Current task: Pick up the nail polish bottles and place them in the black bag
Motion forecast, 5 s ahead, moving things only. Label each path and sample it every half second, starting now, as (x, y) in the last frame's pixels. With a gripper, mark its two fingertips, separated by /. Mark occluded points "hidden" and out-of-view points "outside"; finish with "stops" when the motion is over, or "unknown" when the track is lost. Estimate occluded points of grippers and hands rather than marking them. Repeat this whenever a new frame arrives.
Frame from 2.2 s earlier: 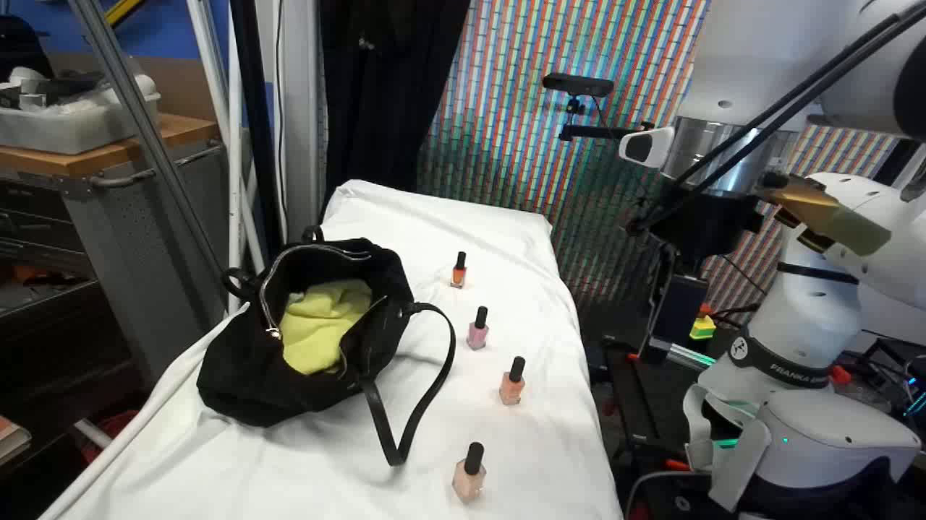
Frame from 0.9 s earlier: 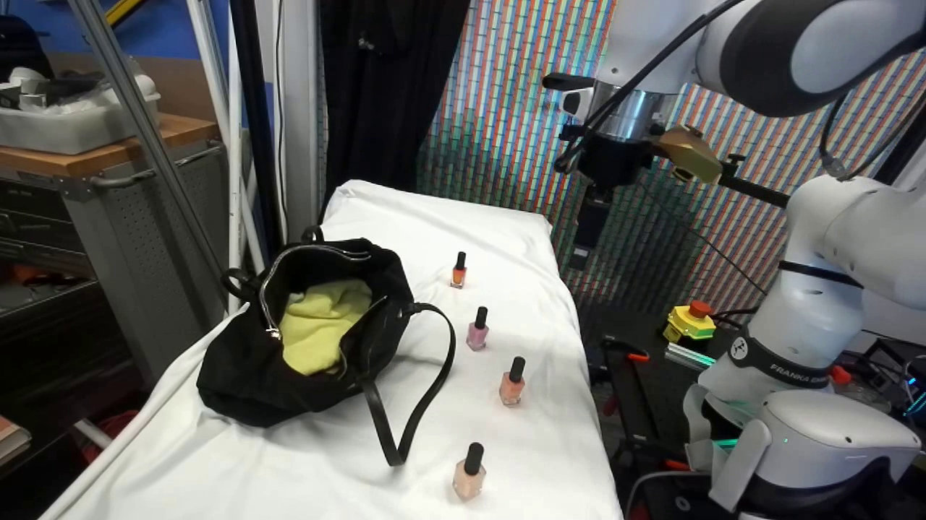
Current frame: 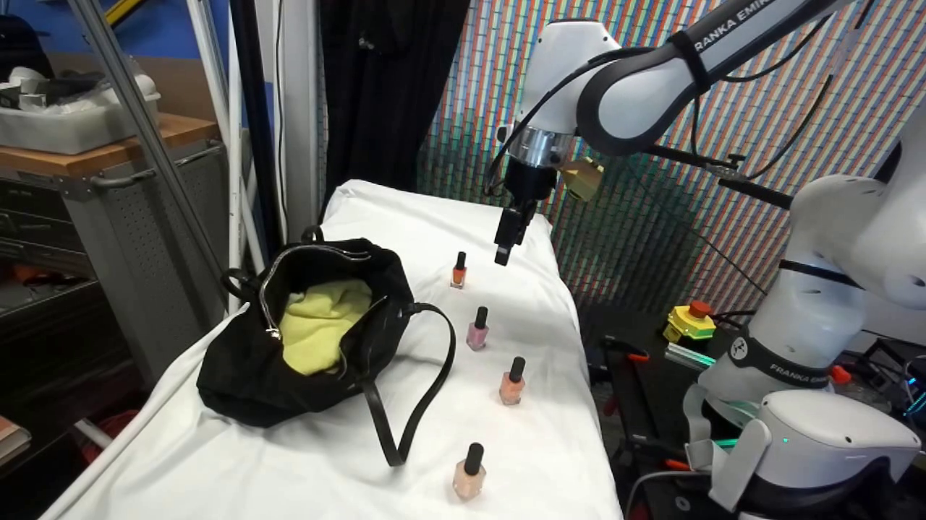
gripper: (514, 243)/(501, 263) (495, 255)/(484, 277) (487, 260)/(479, 282) (481, 267)/(474, 290) (475, 274)/(469, 297) (472, 269)/(465, 292) (465, 261)/(458, 283) (463, 265)/(455, 288) (462, 268)/(454, 290) (461, 273)/(455, 290) (460, 277)/(457, 287)

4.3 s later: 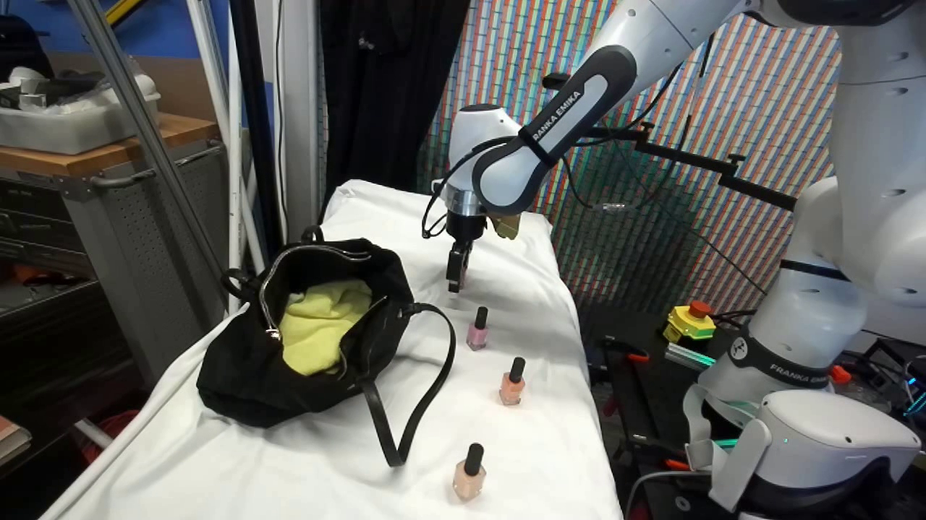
orange-red nail polish bottle: (459, 270) (457, 264) (455, 258) (450, 255) (433, 268) (415, 281) (388, 297) (361, 313) (343, 323) (351, 317) (354, 314)
gripper: (462, 268)/(455, 290) (460, 277)/(457, 289) (460, 275)/(458, 286) (449, 255)/(446, 267) (434, 246)/(430, 261) (408, 276)/(403, 297) (376, 285)/(370, 308) (342, 282)/(334, 304) (333, 261)/(316, 297) (351, 258)/(327, 305) (429, 261)/(405, 304)

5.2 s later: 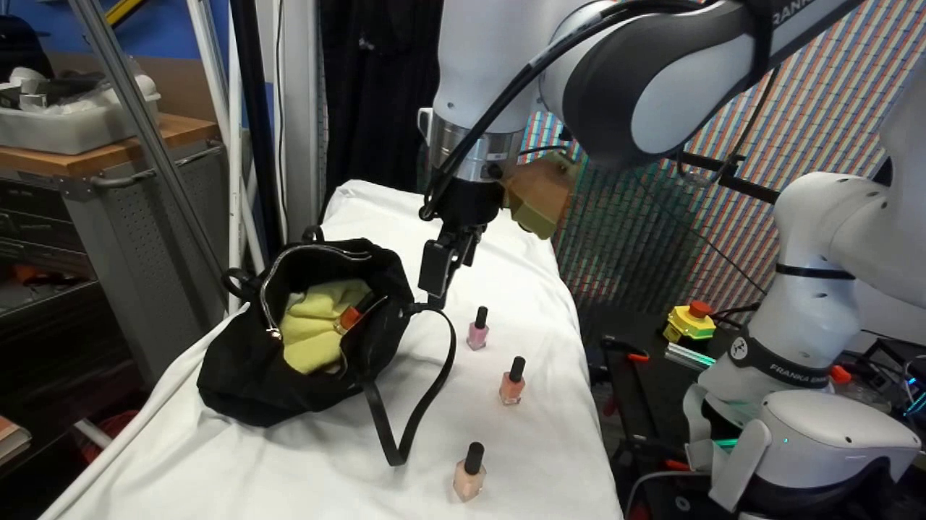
purple nail polish bottle: (477, 329) (477, 329) (477, 329) (477, 329) (477, 329) (477, 329) (477, 329) (482, 328) (486, 321) (489, 307) (474, 257)
gripper: (463, 263)/(437, 302) (514, 281)/(479, 308) (518, 299)/(477, 315) (512, 320)/(468, 329) (509, 332)/(465, 340) (504, 335)/(461, 345) (504, 333)/(460, 342) (496, 339)/(468, 344) (491, 341)/(473, 346) (493, 323)/(476, 330) (478, 268)/(460, 275)

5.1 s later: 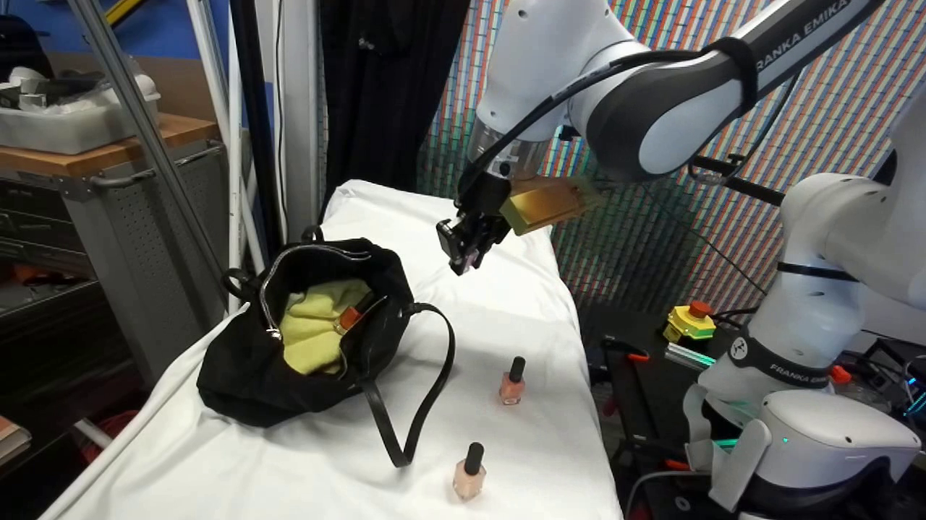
purple nail polish bottle: (472, 250) (417, 263) (363, 275) (312, 284) (311, 335) (314, 351) stops
gripper: (472, 263)/(454, 270) (424, 257)/(405, 268) (369, 280)/(348, 295) (321, 282)/(301, 298) (319, 263)/(278, 295) (357, 261)/(313, 300) (444, 273)/(408, 313) (517, 295)/(486, 333) (543, 322)/(505, 350) (553, 347)/(505, 364) (548, 364)/(494, 372)

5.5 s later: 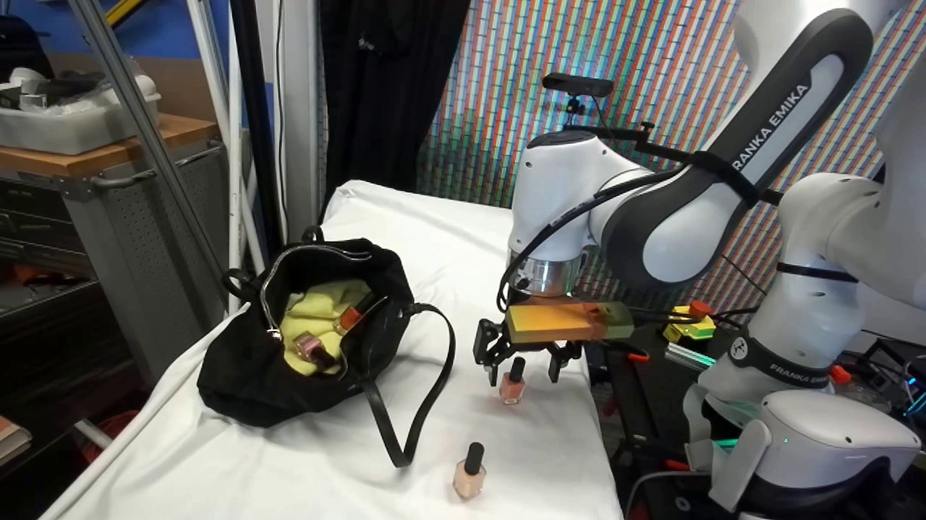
coral pink nail polish bottle: (512, 383) (512, 383) (512, 383) (519, 384) (521, 386) (519, 359) (476, 302) (406, 275) (336, 281) (315, 323) (321, 330)
gripper: (549, 377)/(494, 382) (549, 387)/(494, 391) (545, 388)/(490, 391) (532, 395)/(503, 396) (529, 397)/(506, 399) (527, 371)/(504, 374) (484, 310)/(460, 312) (413, 284)/(387, 288) (346, 290)/(319, 297) (321, 283)/(285, 294) (328, 273)/(269, 295)

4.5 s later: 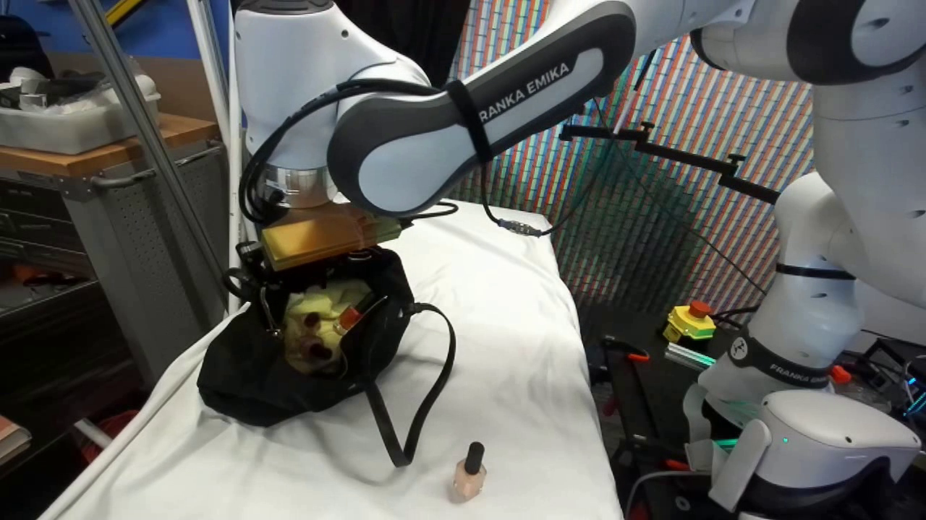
gripper: (321, 282)/(283, 294) (328, 273)/(269, 295) (357, 280)/(297, 308) (450, 309)/(396, 344) (537, 359)/(494, 404) (556, 394)/(518, 445) (546, 413)/(507, 467) (524, 430)/(481, 484) (494, 434)/(446, 482) (482, 440)/(433, 486) (485, 452)/(437, 501)

